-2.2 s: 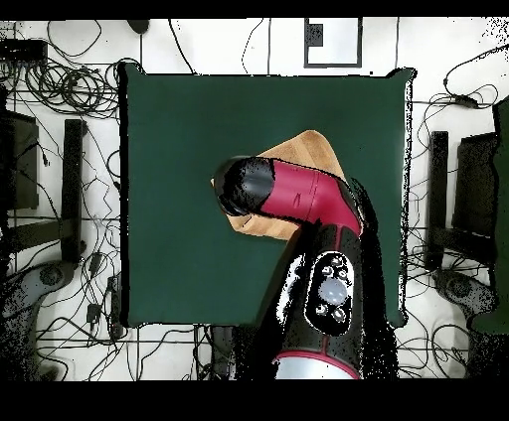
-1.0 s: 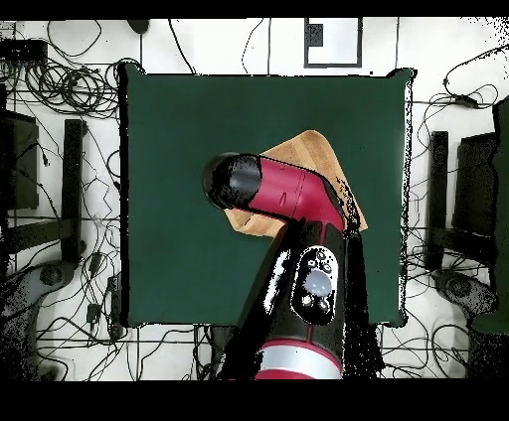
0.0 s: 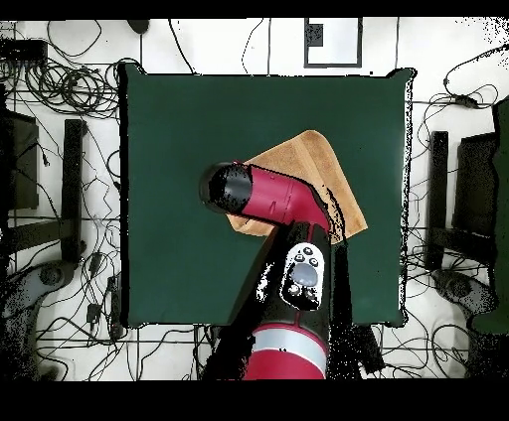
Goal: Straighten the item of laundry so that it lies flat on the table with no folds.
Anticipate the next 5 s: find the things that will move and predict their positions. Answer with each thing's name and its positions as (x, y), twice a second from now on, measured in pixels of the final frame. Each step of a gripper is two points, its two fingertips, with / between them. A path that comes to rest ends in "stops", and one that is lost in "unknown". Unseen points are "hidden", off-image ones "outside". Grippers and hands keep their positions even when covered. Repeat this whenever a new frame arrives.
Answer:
gripper: (247, 175)/(255, 189) (247, 178)/(256, 192) (255, 183)/(263, 197) (273, 191)/(280, 206) (274, 192)/(282, 206) (273, 192)/(280, 206) (279, 192)/(286, 205) (292, 190)/(299, 203) (294, 190)/(301, 203) (282, 178)/(290, 192) (281, 170)/(288, 184)

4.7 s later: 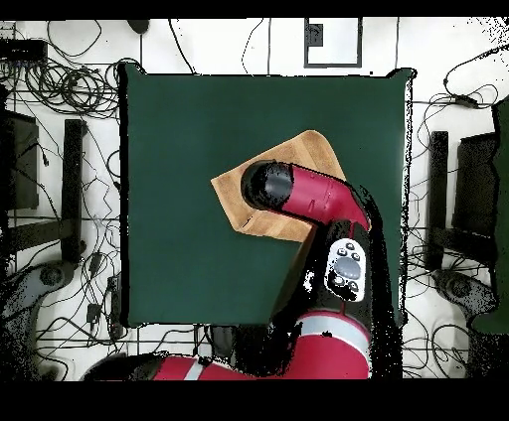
gripper: (280, 174)/(288, 187) (284, 172)/(292, 186) (287, 175)/(294, 189) (282, 192)/(290, 205) (273, 199)/(281, 212) (269, 199)/(276, 213) (269, 197)/(277, 210) (270, 194)/(277, 208) (268, 188)/(275, 201) (263, 181)/(270, 195) (261, 178)/(269, 191)

